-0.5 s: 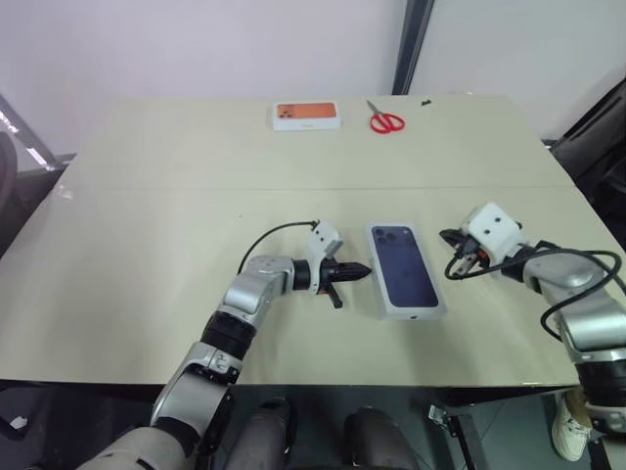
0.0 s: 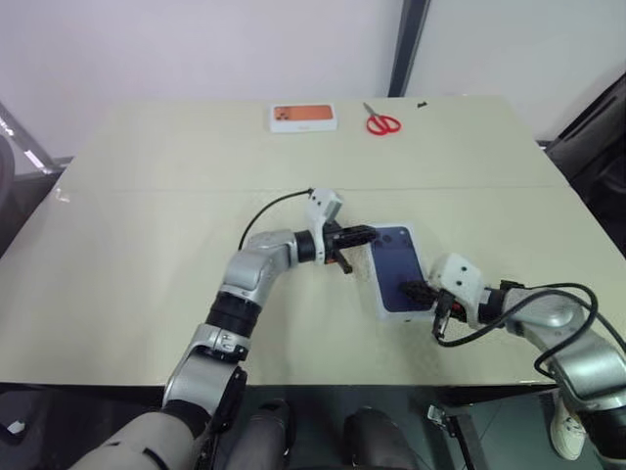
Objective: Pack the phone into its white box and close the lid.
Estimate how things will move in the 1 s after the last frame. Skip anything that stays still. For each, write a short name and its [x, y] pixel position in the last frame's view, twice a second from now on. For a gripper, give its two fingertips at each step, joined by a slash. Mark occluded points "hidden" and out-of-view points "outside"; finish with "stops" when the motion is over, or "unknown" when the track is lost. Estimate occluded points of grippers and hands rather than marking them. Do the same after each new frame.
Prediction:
left gripper: [377, 231]/[379, 234] [375, 241]/[381, 249] [351, 240]/[365, 259]
right gripper: [401, 285]/[399, 287] [409, 266]/[402, 274] [422, 235]/[403, 256]

